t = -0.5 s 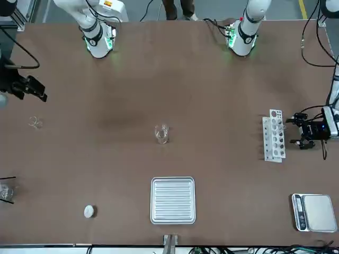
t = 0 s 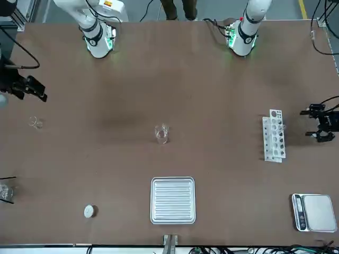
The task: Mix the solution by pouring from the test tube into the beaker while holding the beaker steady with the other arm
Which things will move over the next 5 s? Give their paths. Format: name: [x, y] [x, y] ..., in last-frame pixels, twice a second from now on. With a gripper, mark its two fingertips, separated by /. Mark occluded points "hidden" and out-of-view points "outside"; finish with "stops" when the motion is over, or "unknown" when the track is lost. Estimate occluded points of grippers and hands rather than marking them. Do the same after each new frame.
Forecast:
right gripper: [300, 113]/[306, 134] [293, 110]/[301, 132] [285, 106]/[295, 131] [278, 102]/[290, 129] [280, 110]/[300, 125] [285, 114]/[308, 124] [289, 115]/[312, 119] [295, 112]/[319, 115] [291, 104]/[315, 107] [284, 101]/[308, 101] [289, 103]/[313, 104]

